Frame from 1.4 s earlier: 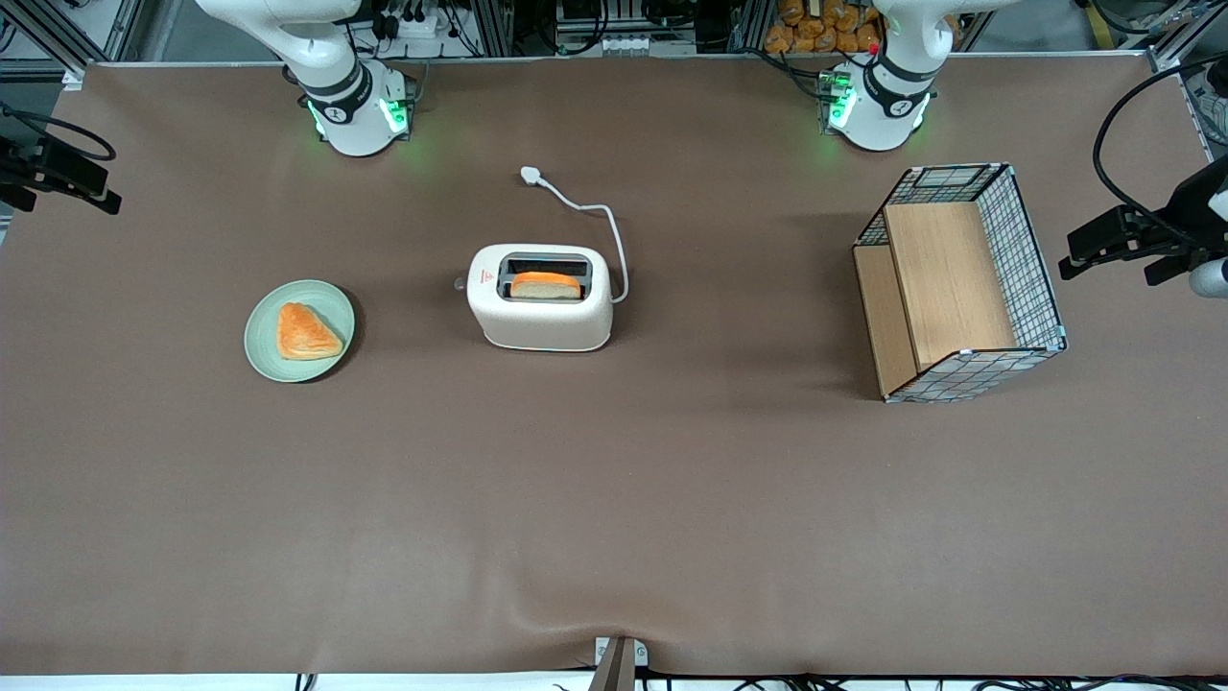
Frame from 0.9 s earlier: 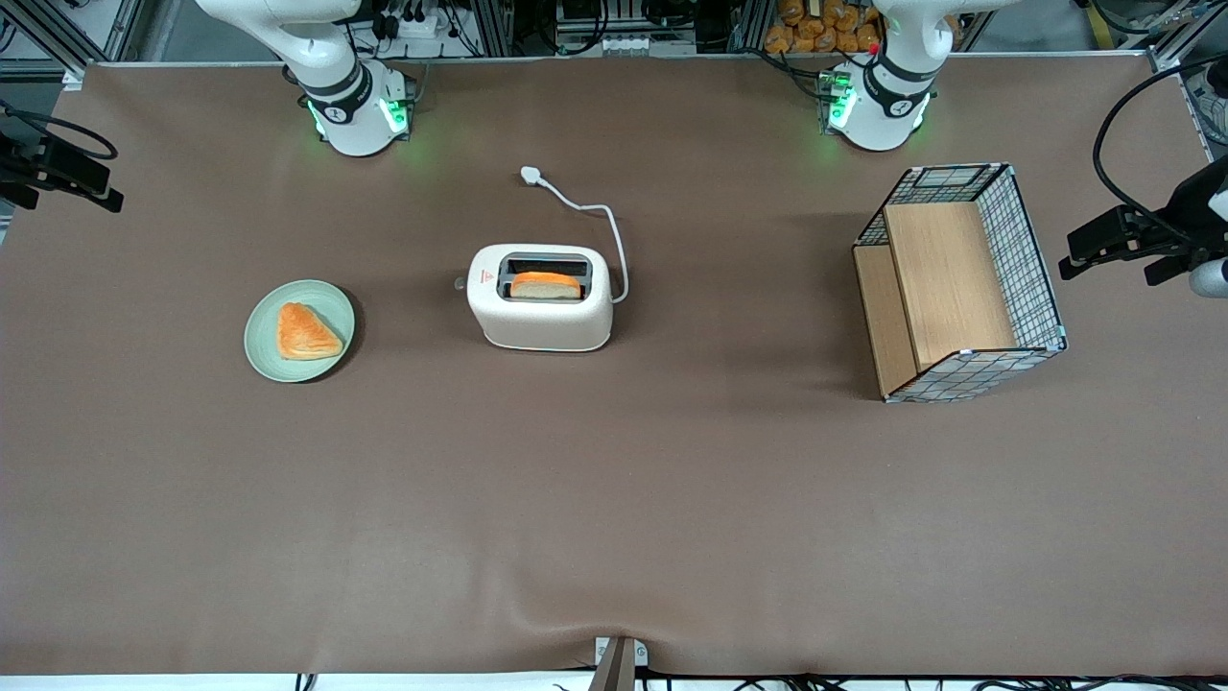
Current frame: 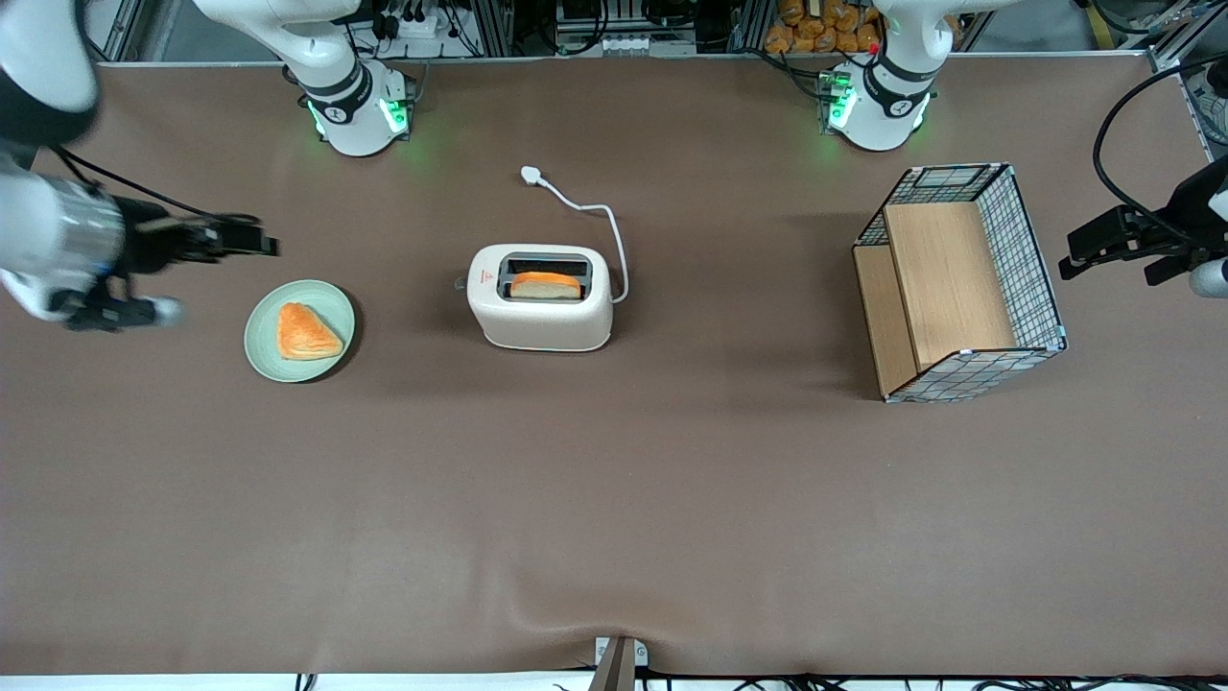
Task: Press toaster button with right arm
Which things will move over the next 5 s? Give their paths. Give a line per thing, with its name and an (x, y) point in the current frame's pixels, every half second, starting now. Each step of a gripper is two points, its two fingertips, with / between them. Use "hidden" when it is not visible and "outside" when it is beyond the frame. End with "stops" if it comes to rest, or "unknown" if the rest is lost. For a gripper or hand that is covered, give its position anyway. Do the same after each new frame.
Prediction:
gripper: (223, 254)/(278, 247) (338, 249)/(382, 240) (386, 257)/(393, 255) (419, 261)/(420, 261) (423, 279)/(424, 279) (423, 285)/(423, 284) (439, 279)/(439, 279) (454, 278)/(454, 278) (460, 278)/(460, 278) (465, 282)/(465, 282) (468, 288)/(468, 288)

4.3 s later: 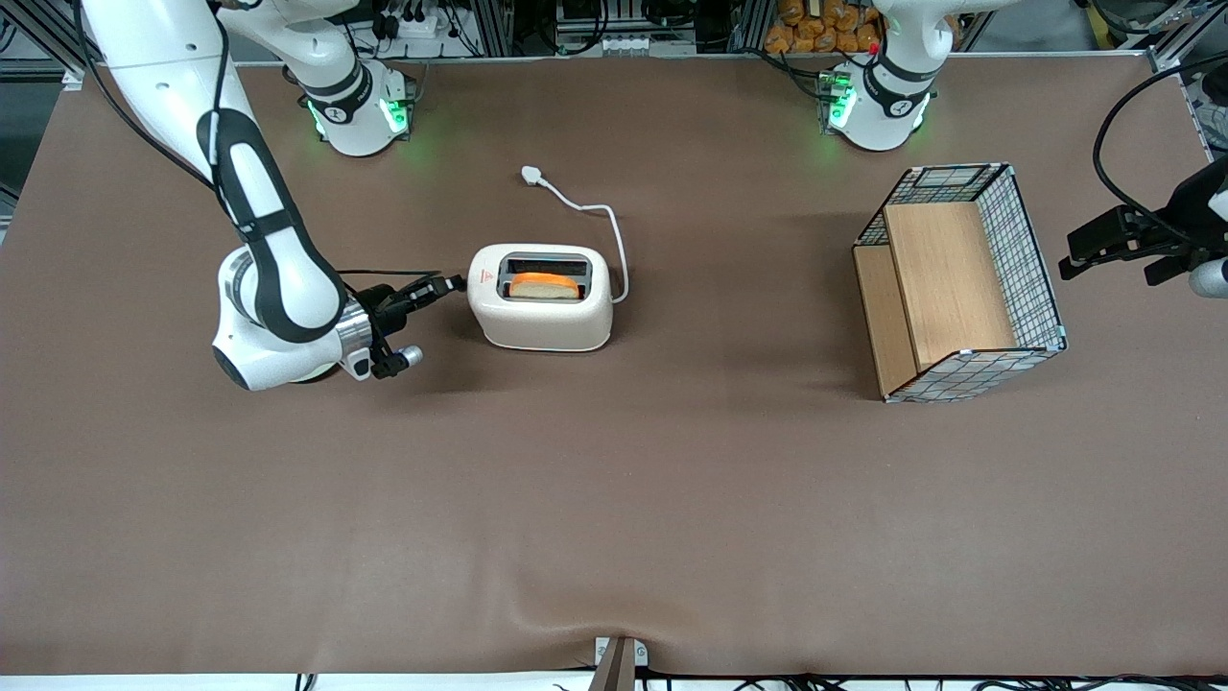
gripper: (463, 279)/(463, 279) (466, 286)/(466, 286) (468, 289)/(468, 289) (468, 290)/(468, 290) (454, 308)/(456, 307) (364, 353)/(392, 338) (220, 364)/(268, 346) (115, 283)/(178, 277) (98, 241)/(168, 243) (84, 220)/(156, 224) (85, 219)/(157, 224)

